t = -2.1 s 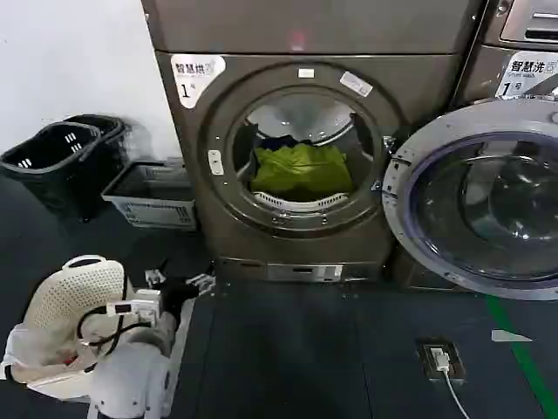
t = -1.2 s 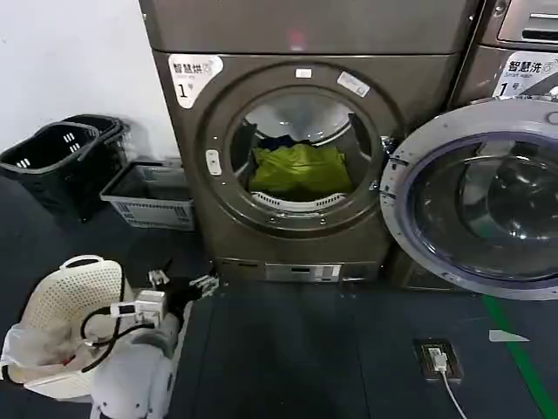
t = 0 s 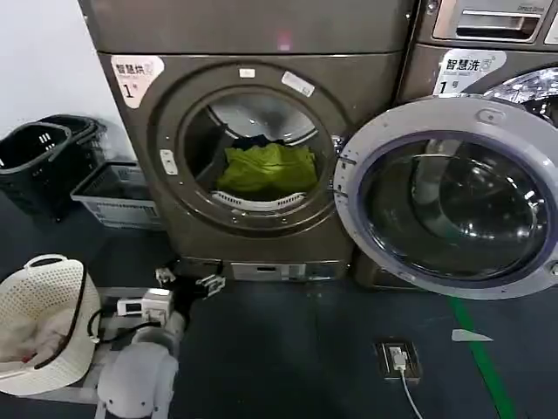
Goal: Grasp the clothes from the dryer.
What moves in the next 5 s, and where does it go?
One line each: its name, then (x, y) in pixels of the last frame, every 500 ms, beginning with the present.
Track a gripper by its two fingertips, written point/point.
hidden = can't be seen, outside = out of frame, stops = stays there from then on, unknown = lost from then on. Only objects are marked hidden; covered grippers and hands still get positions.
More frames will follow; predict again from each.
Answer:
green garment: (268, 172) (260, 172) (255, 172) (252, 175) (251, 183) (249, 191) (249, 201) (247, 214) (245, 226) (241, 239) (238, 251)
robot's left gripper: (185, 260)/(217, 264) (186, 260)/(219, 264) (186, 259)/(218, 263) (185, 259)/(218, 263) (187, 259)/(220, 264) (187, 260)/(219, 265) (187, 261)/(219, 266) (187, 261)/(219, 266) (186, 260)/(219, 265) (180, 257)/(214, 262) (186, 246)/(218, 250)

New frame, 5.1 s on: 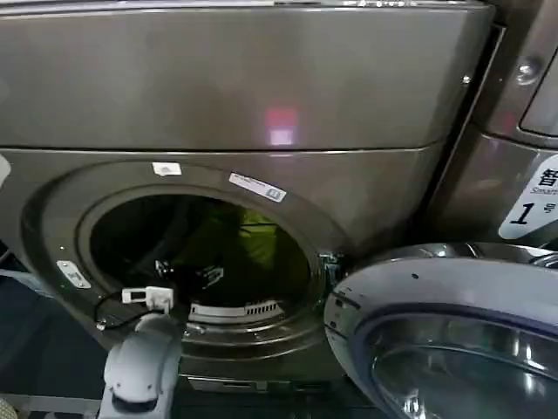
green garment: (237, 253) (237, 253) (237, 253) (237, 253) (237, 253) (237, 253) (239, 253) (242, 253) (245, 252) (247, 247) (245, 237)
robot's left gripper: (188, 242)/(219, 245) (198, 207)/(225, 210) (221, 192)/(242, 207) (252, 211)/(254, 236) (252, 225)/(247, 249) (258, 239)/(252, 263) (263, 260)/(259, 283) (263, 277)/(263, 278) (266, 277)/(266, 277) (282, 221)/(282, 221) (263, 173)/(263, 173)

